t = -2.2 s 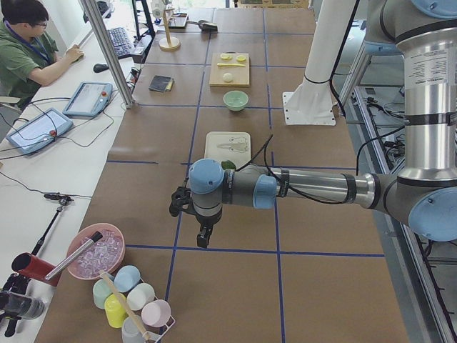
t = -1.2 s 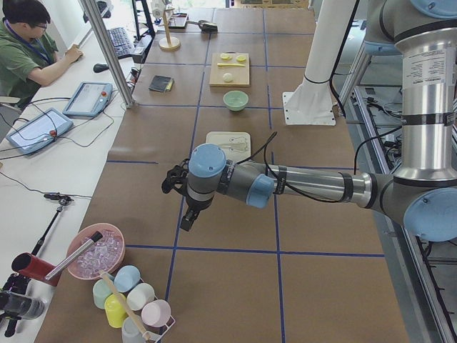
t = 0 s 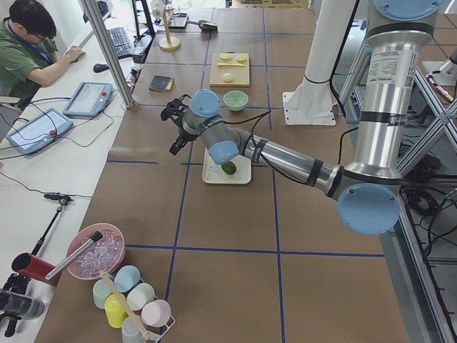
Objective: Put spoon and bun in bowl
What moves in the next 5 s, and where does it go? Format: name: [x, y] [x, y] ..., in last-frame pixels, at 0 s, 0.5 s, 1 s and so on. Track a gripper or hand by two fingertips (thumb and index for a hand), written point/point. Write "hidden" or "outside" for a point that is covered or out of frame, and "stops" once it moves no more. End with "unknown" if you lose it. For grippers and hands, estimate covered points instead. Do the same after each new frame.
white spoon: hidden [231, 145] [231, 145] [231, 145] [231, 145] [231, 139] [231, 129] [230, 117] [230, 103] hidden hidden
hand on the left: [79, 48]/[85, 51] [77, 48]/[84, 51] [74, 47]/[80, 45] [72, 46]/[78, 44] [61, 51]/[66, 50] [55, 53]/[60, 53] stops
robot's left gripper: [176, 153]/[190, 137] [199, 147]/[207, 131] [216, 150]/[219, 136] [225, 148]/[226, 138] [226, 148]/[226, 141] [226, 146]/[226, 143] [224, 131]/[224, 129] [225, 106]/[224, 104] [228, 103]/[227, 100] [230, 106]/[228, 94] [208, 115]/[215, 103]
robot's right gripper: [232, 8]/[229, 3] [232, 8]/[229, 3] [232, 8]/[229, 3] [232, 8]/[229, 3] [231, 8]/[229, 3] [231, 8]/[229, 3] [231, 8]/[229, 3] [231, 8]/[229, 3] [231, 7]/[229, 3] [228, 6]/[226, 1] [223, 5]/outside

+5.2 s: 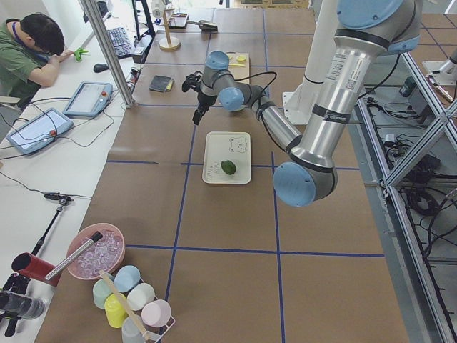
round white bun: hidden hidden [228, 77] [228, 77] [228, 77] [228, 77] [228, 77] [226, 77] [225, 77] [228, 85] [234, 95]
robot's left gripper: [195, 126]/[205, 113] [180, 181]/[191, 164] [187, 235]/[197, 211] [192, 245]/[200, 220] [192, 246]/[200, 220] [192, 245]/[201, 220] [192, 244]/[200, 219] stops
robot's right gripper: [222, 6]/[218, 1] [218, 13]/[214, 9] [217, 25]/[214, 21] [226, 47]/[223, 41] [232, 69]/[231, 63] [231, 77]/[230, 72] [230, 78]/[229, 73] [228, 76]/[228, 76] [226, 75]/[226, 75] [228, 80]/[228, 80] [234, 89]/[234, 88]

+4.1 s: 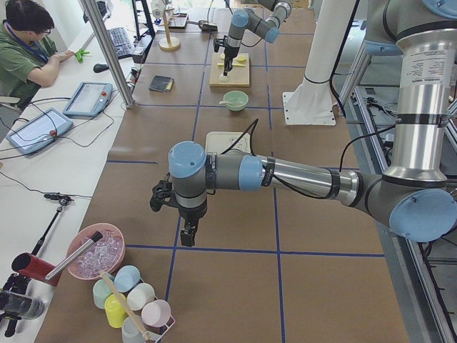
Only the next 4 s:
round white bun: [224, 76] [229, 87] [235, 97] stops
hand on the left: [54, 55]/[60, 54] [54, 55]/[60, 54] [54, 55]/[60, 54] [54, 55]/[60, 54] [55, 55]/[60, 54] [56, 54]/[61, 54] [62, 49]/[68, 50] [70, 45]/[76, 48] [80, 49]/[86, 54]
robot's left gripper: [191, 243]/[200, 218] [191, 242]/[199, 217] [190, 242]/[199, 216] [190, 242]/[198, 216] [192, 244]/[200, 218] [199, 244]/[206, 218] [205, 244]/[211, 218] stops
robot's right gripper: [226, 75]/[226, 75] [229, 83]/[229, 83] [234, 90]/[234, 87] [226, 79]/[225, 71] [209, 47]/[205, 39] [216, 20]/[211, 14] [228, 9]/[225, 3] [230, 5]/outside [232, 5]/[229, 0]

